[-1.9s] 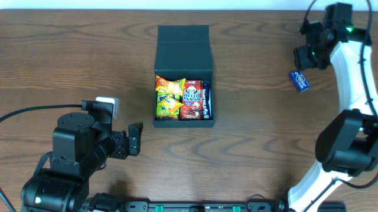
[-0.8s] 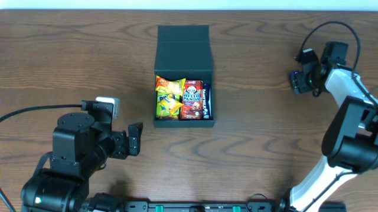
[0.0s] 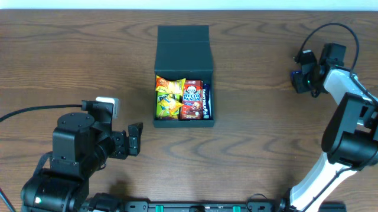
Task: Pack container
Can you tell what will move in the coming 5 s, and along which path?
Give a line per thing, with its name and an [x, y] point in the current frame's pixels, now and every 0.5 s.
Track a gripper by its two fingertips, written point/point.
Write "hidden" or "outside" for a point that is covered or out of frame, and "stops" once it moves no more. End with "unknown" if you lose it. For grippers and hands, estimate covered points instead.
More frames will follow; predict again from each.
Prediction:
blue Eclipse gum pack: [299, 80] [286, 71] [226, 63] [196, 89] [201, 92] [205, 94] [208, 96] stops
left gripper: [141, 124]/[139, 128] [141, 124]/[139, 128] [141, 124]/[139, 128] [141, 124]/[139, 128] [141, 124]/[139, 128] [141, 124]/[139, 128] [141, 123]/[139, 128] [141, 117]/[139, 122] [139, 93]/[137, 97] [136, 60]/[135, 63] [134, 42]/[132, 45]
right gripper: [294, 76]/[297, 88] [285, 67]/[285, 79] [226, 58]/[227, 71] [196, 83]/[197, 95] [190, 77]/[191, 90] [183, 72]/[185, 85] [182, 66]/[185, 80] [192, 60]/[195, 75] [210, 53]/[212, 68] [220, 51]/[221, 67] [228, 51]/[228, 64]

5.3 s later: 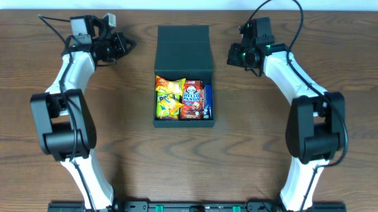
dark green box with hinged lid: [184, 77] [184, 77] [184, 77] [185, 70] [183, 64] [181, 65] [182, 84] [182, 96] stops
left gripper: [136, 43]/[134, 45] [149, 54]/[148, 56] [156, 57]/[155, 60] [156, 53]/[156, 56] [152, 43]/[152, 49] [149, 41]/[149, 50] [151, 53]/[150, 58] [146, 53]/[145, 55] [138, 43]/[136, 45] [140, 43]/[139, 46] [141, 42]/[141, 46]
right gripper: [229, 56]/[227, 63] [220, 60]/[219, 64] [215, 59]/[215, 62] [214, 49]/[214, 56] [212, 41]/[212, 50] [212, 42]/[212, 52] [208, 55]/[207, 60] [214, 51]/[214, 53] [230, 32]/[230, 34] [232, 19]/[232, 22] [233, 11]/[233, 14]

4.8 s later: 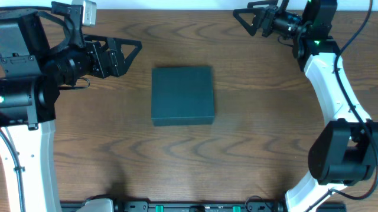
left gripper: [141, 42]/[141, 47] [134, 45]/[133, 49] [117, 51]/[115, 55] [92, 85]/[90, 90] [95, 116]/[95, 121] [98, 134]/[98, 139] stops
right gripper: [233, 11]/[233, 14] [233, 11]/[233, 14] [233, 11]/[233, 14] [233, 11]/[233, 14] [233, 11]/[233, 14] [233, 11]/[233, 14] [233, 11]/[233, 14] [233, 12]/[233, 15] [230, 27]/[230, 30] [231, 77]/[232, 80] [246, 128]/[247, 132]

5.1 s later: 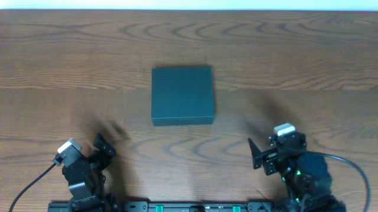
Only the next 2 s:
right gripper: [249, 138]/[250, 143] [247, 143]/[248, 146] [245, 147]/[246, 150] stops

